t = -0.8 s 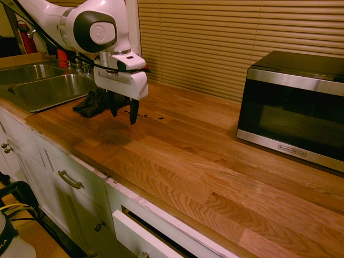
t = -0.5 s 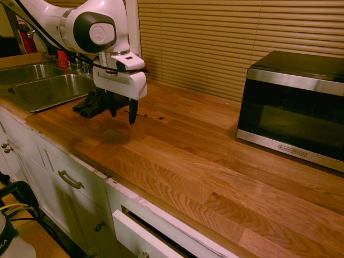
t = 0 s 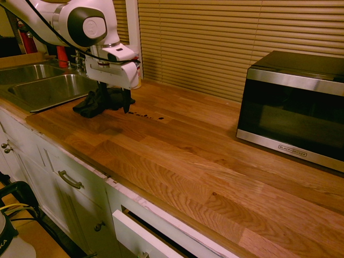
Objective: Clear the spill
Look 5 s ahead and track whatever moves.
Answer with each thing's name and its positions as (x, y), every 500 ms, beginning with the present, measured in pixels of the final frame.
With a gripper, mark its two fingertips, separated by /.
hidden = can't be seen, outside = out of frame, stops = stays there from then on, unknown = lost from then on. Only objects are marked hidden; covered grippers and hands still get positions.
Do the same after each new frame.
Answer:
black cloth: (103, 102) (103, 102) (103, 102) (103, 102) (103, 102) (104, 102) (109, 103) (117, 105) (133, 108) (148, 112) (164, 117)
robot gripper: (106, 105)/(126, 113) (99, 88)/(115, 94) (94, 92)/(108, 97) (93, 98)/(106, 102) (96, 102)/(108, 106) (98, 103)/(106, 106) (104, 104)/(111, 106) (114, 105)/(121, 107) (130, 107)/(136, 109) (145, 111)/(152, 113) (161, 115)/(168, 118)

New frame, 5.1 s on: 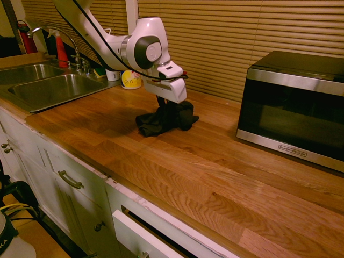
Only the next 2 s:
black cloth: (167, 118) (163, 117) (143, 113) (117, 108) (103, 104)
robot gripper: (163, 116)/(170, 119) (155, 114)/(163, 116) (134, 109)/(142, 112) (109, 105)/(116, 106) (94, 101)/(102, 102)

